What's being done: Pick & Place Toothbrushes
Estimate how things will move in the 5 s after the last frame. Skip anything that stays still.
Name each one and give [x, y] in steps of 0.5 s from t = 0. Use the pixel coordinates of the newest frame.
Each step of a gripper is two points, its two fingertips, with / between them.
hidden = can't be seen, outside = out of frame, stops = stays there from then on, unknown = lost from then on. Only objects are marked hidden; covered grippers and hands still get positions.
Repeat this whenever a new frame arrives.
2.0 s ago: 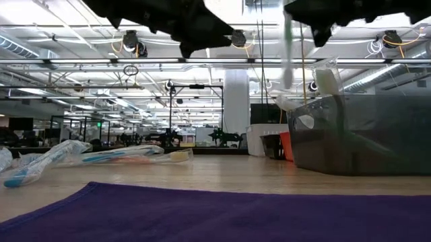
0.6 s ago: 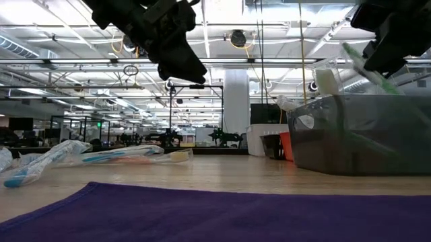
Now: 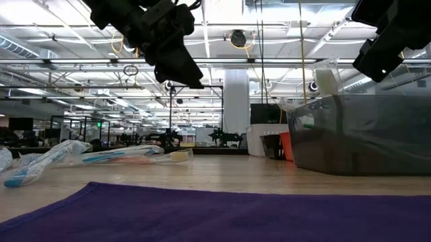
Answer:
wrapped green toothbrush: [84, 156] [84, 156] [84, 156] [84, 156] [82, 156] [82, 155] [100, 143] [174, 97] [229, 35] [258, 30] [272, 31]
robot's left gripper: [201, 86]/[202, 77] [171, 111]/[174, 106] [125, 127]/[126, 129] [106, 139]/[105, 143] [94, 152]/[93, 157] [91, 160]/[91, 162] [107, 148]/[107, 148] [185, 92]/[185, 92] [234, 25]/[234, 24] [260, 20]/[260, 20] [274, 23]/[274, 23]
robot's right gripper: [372, 43]/[361, 60] [360, 19]/[347, 38] [357, 13]/[343, 32] [357, 13]/[343, 32] [357, 13]/[343, 32] [358, 23]/[344, 41] [353, 17]/[340, 36] [343, 10]/[330, 29] outside/[313, 11] outside/[301, 13] [292, 2]/[288, 14]

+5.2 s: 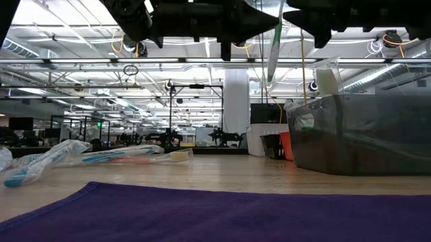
wrapped green toothbrush: [277, 31] [278, 31] [280, 31] [298, 33] [337, 49] [377, 65] [378, 92] [380, 120] [380, 143] stops
robot's left gripper: [277, 21]/[277, 21] [277, 20]/[277, 20] [276, 24]/[276, 23] [271, 26]/[273, 13] [248, 50]/[250, 38] [235, 71]/[238, 60] [223, 85]/[226, 75] [217, 92]/[220, 82] [181, 119]/[184, 112] [137, 132]/[143, 131] [131, 133]/[137, 132]
robot's right gripper: [288, 3]/[285, 15] [279, 8]/[278, 18] [278, 11]/[278, 11] [296, 8]/[295, 8] [335, 22]/[335, 22] [360, 46]/[360, 46] [368, 60]/[365, 63] [370, 54]/[357, 67] [358, 27]/[343, 43] stops

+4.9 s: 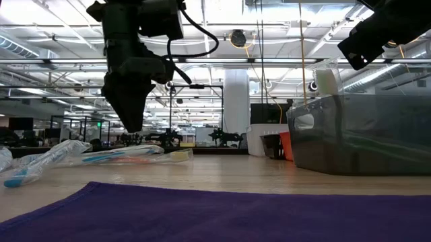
wrapped blue and white toothbrush: [112, 155] [112, 155] [123, 142] [137, 125] [151, 108] [214, 64] [246, 57] stops
blue toothbrush in printed wrapper: [46, 163] [46, 163] [52, 159] [59, 153] [66, 147] [58, 163] [57, 167] stops
robot's left gripper: [132, 132]/[138, 131] [122, 144]/[129, 144] [120, 156]/[128, 156] [125, 153]/[126, 153] [177, 102]/[177, 102] [235, 38]/[235, 38] [256, 34]/[256, 34] [256, 36]/[257, 35] [256, 36]/[256, 36] [255, 40]/[255, 39] [255, 40]/[255, 40]
robot's right gripper: [356, 25]/[342, 40] [356, 24]/[342, 40] [356, 25]/[342, 40] [356, 25]/[342, 40] [351, 20]/[337, 36] [318, 11]/[309, 26] [285, 18]/[280, 31] [265, 15]/[263, 28] [263, 15]/[260, 28] [265, 24]/[262, 37] [263, 20]/[262, 32]

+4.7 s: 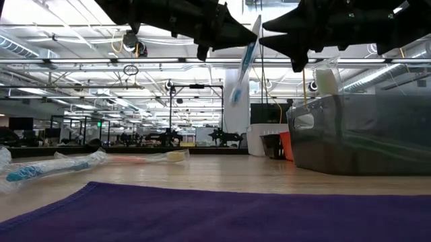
wrapped blue and white toothbrush: [246, 61] [247, 61] [248, 62] [249, 63] [254, 65] [263, 74] [269, 87] [273, 99] [277, 112] hidden hidden
robot's left gripper: [255, 39]/[255, 39] [255, 40]/[255, 39] [256, 39]/[257, 38] [257, 43]/[258, 41] [244, 39]/[248, 35] [238, 48]/[242, 44] [239, 48]/[242, 44] [239, 48]/[242, 44] [239, 49]/[242, 44] [238, 50]/[241, 46] [232, 62]/[236, 59]
robot's right gripper: [266, 29]/[263, 41] [263, 20]/[261, 32] [258, 16]/[257, 24] [251, 25]/[251, 26] [254, 30]/[254, 31] [265, 44]/[265, 45] [275, 66]/[276, 66] [275, 83]/[275, 83] [272, 84]/[277, 88] [275, 80]/[285, 85] [281, 71]/[290, 76]

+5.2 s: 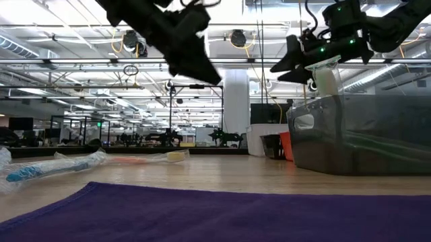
wrapped orange toothbrush: [125, 159] [125, 159] [125, 159] [125, 159] [125, 159] [124, 159] [164, 125] [215, 82] [232, 58] [245, 51] [244, 58]
robot's left gripper: [219, 81]/[222, 78] [167, 120]/[168, 118] [145, 141]/[146, 141] [128, 157]/[127, 158] [128, 161]/[127, 163] [127, 167]/[127, 167] [154, 141]/[154, 141] [218, 81]/[218, 81] [237, 48]/[237, 48] [250, 45]/[250, 45] [250, 49]/[250, 48]
robot's right gripper: [275, 68]/[282, 75] [265, 49]/[267, 60] [267, 32]/[265, 47] [267, 29]/[264, 43] [267, 29]/[264, 44] [267, 31]/[265, 45] [267, 31]/[265, 46] [267, 33]/[265, 47] [267, 32]/[265, 47] [262, 20]/[261, 34] [261, 29]/[261, 30]

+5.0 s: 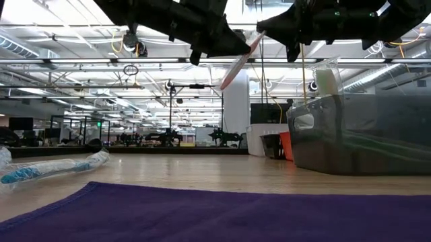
wrapped orange toothbrush: [244, 58] [247, 68] [263, 87] [279, 106] [284, 114] [288, 121] hidden hidden hidden hidden hidden
robot's left gripper: [250, 49]/[250, 48] [241, 59]/[245, 55] [237, 66]/[242, 62] [237, 66]/[242, 63] [237, 66]/[242, 63] [237, 66]/[242, 62] [236, 68]/[241, 64] [200, 111]/[205, 108] [146, 135]/[154, 131] [99, 141]/[109, 138] [86, 146]/[98, 144]
robot's right gripper: [261, 29]/[261, 30] [261, 35]/[261, 35] [275, 54]/[275, 55] [285, 71]/[285, 72] [291, 82]/[291, 82] [295, 89]/[297, 93] [295, 89]/[303, 96] [293, 59]/[293, 73] [296, 44]/[292, 61] [301, 37]/[294, 55] [303, 34]/[295, 53]

